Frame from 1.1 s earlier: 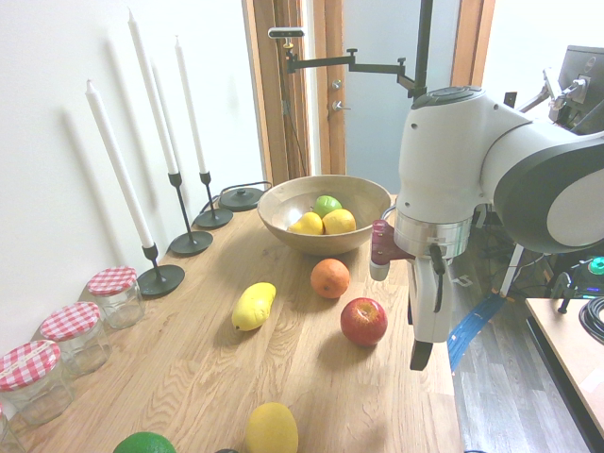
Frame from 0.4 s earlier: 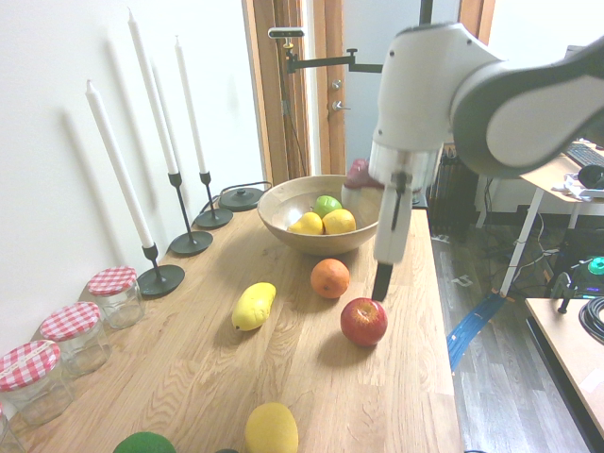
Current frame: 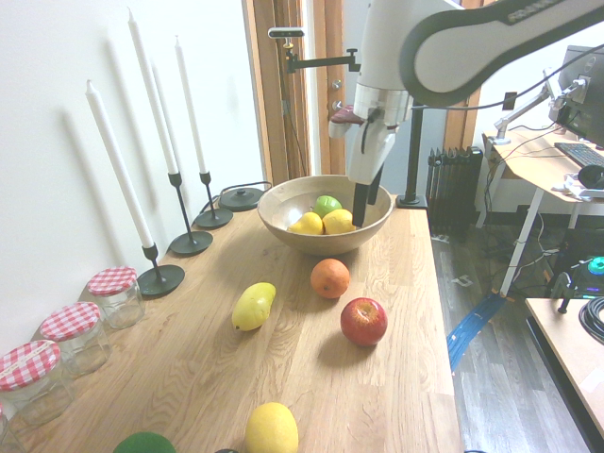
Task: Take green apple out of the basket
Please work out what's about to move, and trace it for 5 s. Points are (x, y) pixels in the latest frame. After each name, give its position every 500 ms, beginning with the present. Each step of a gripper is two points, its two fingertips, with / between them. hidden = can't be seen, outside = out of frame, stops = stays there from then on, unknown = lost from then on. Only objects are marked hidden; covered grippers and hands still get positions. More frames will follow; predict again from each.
green apple: (327, 209) (327, 209) (327, 209) (327, 209) (327, 208) (327, 208) (316, 200) (285, 195) (255, 261) (238, 348) (234, 371)
gripper: (368, 202)/(358, 221) (341, 185)/(326, 200) (337, 173)/(322, 184) (340, 195)/(325, 205) (339, 203)/(324, 214) (338, 203)/(323, 214) (326, 202)/(314, 210) (292, 180)/(282, 192) (266, 251)/(255, 274) (247, 335)/(232, 371) (245, 347)/(228, 383)

